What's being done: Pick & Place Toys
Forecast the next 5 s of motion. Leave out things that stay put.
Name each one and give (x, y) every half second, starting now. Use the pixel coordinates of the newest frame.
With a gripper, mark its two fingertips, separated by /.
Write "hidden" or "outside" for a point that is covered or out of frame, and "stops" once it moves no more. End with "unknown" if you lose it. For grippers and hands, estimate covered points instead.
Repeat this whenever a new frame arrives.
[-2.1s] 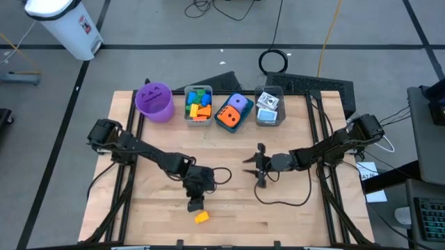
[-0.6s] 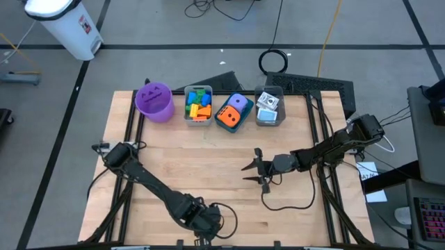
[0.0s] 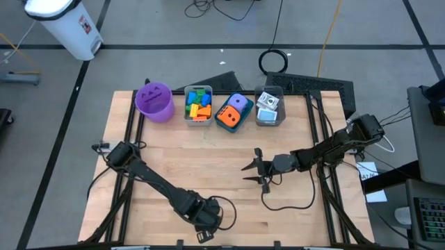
robot's left gripper: (204, 220)/(206, 225) (200, 215)/(205, 228) (197, 219)/(202, 233) (195, 212)/(200, 226) (197, 204)/(202, 219) (198, 204)/(202, 219) (194, 202)/(198, 217) (194, 204)/(197, 214) (192, 199)/(193, 206) (196, 151)/(197, 157) (198, 107)/(201, 112)

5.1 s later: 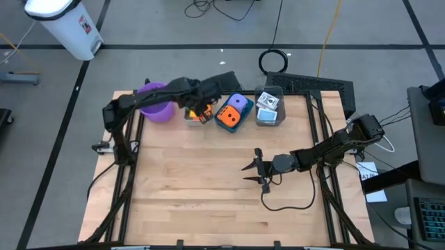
robot's left gripper: (196, 103)/(200, 108) (192, 97)/(197, 100) (190, 93)/(195, 96) (188, 94)/(197, 97) (186, 86)/(195, 90) (183, 75)/(192, 81) (180, 101)/(185, 110) (182, 131)/(182, 138) (181, 146)/(181, 148) (181, 154)/(181, 154) (180, 154)/(180, 154)
robot's right gripper: (242, 178)/(241, 170) (243, 178)/(242, 171) (243, 178)/(242, 170) (243, 178)/(242, 170) (243, 178)/(242, 171) (243, 178)/(242, 171) (243, 178)/(242, 171) (242, 176)/(241, 169) (263, 161)/(262, 153) (274, 159)/(273, 151) (275, 160)/(275, 152)

